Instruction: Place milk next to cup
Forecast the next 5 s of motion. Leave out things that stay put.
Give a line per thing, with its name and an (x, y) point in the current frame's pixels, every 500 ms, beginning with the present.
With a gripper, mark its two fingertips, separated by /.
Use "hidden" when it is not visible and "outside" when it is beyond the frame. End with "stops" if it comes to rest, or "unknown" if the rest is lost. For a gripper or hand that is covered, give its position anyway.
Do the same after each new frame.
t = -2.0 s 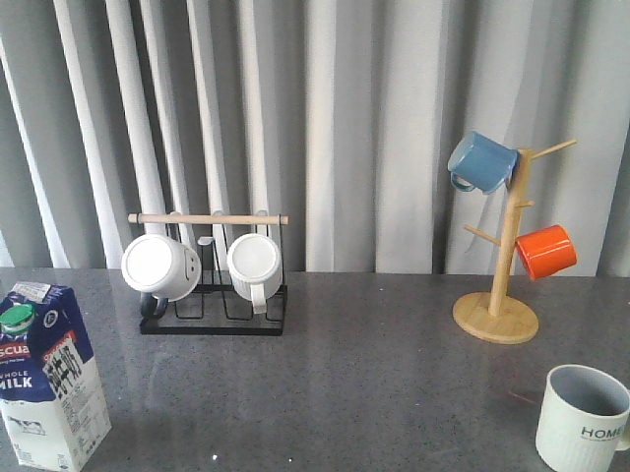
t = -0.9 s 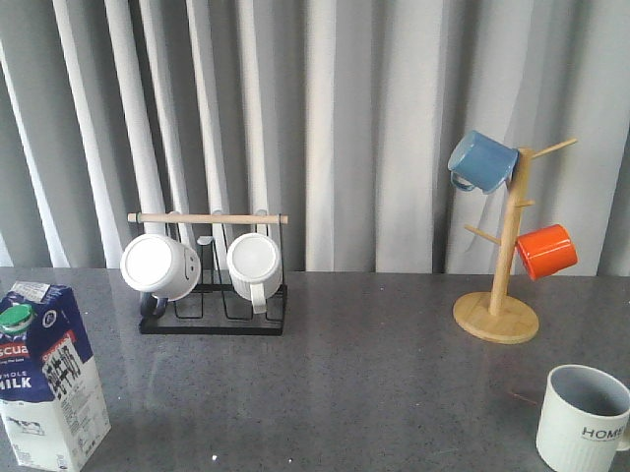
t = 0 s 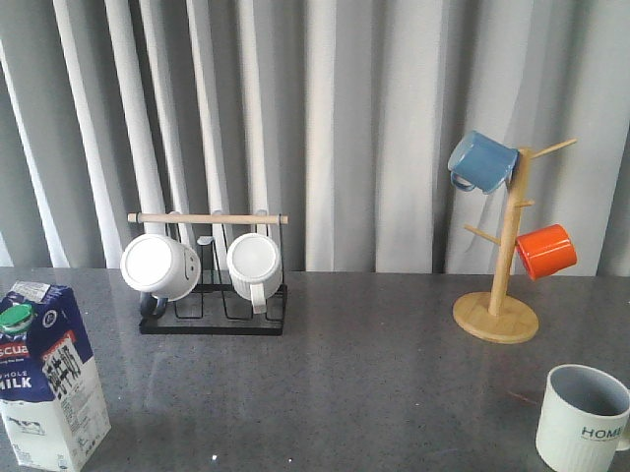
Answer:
white HOME mug: (585, 420) (585, 420) (585, 420) (585, 420) (585, 420) (585, 420) (585, 420) (585, 420) (585, 420) (585, 420) (558, 390)
robot's right gripper: outside outside outside outside outside outside outside outside outside outside (610, 391)/(613, 390)

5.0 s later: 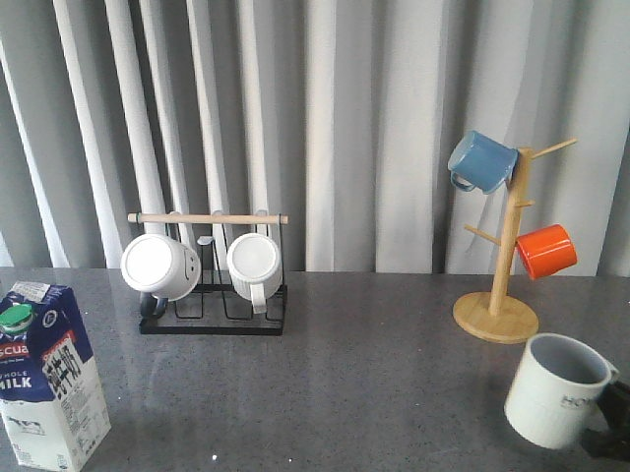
white HOME mug: (558, 390) (414, 377) (381, 396) (380, 404) stops
robot's left gripper: outside outside outside outside outside outside outside outside outside outside/(35, 272) outside/(62, 312)
robot's right gripper: (610, 391)/(613, 391) (456, 359)/(458, 359) (430, 400)/(433, 400) (425, 402)/(435, 401) (441, 419)/(465, 416) (539, 342)/(567, 334) outside outside stops

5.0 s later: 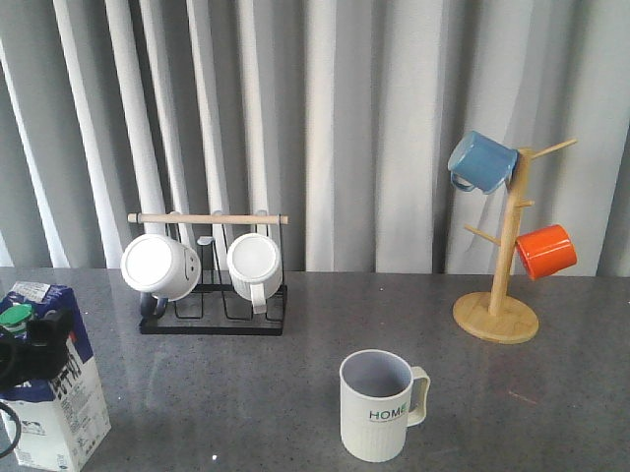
blue and white milk carton: (49, 377) (48, 375) (33, 350) (38, 313) (129, 316) (270, 340) (276, 355) (278, 358) stops
robot's left gripper: outside/(62, 312) (24, 327)/(55, 325) (16, 320)/(49, 317) outside (101, 257)/(140, 252) (265, 298)/(297, 301) (267, 312)/(298, 313) (265, 318)/(295, 318) (265, 318)/(295, 318) (266, 318)/(295, 318) (256, 324)/(319, 325)

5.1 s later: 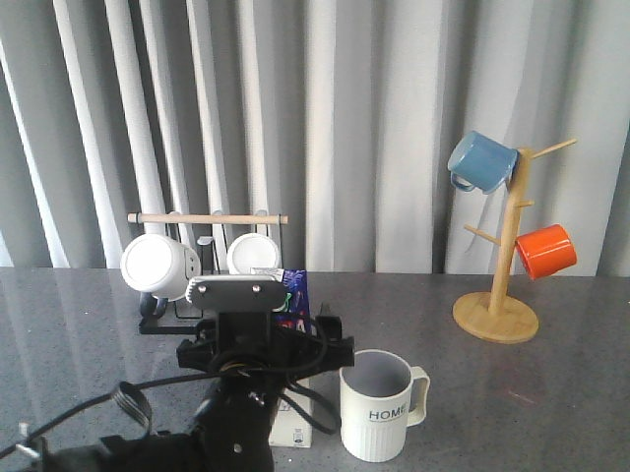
robot's left gripper: (255, 309)/(319, 307) (247, 177)/(253, 176) (288, 144)/(288, 144) (465, 298)/(465, 298) (125, 381)/(125, 381) outside outside stops

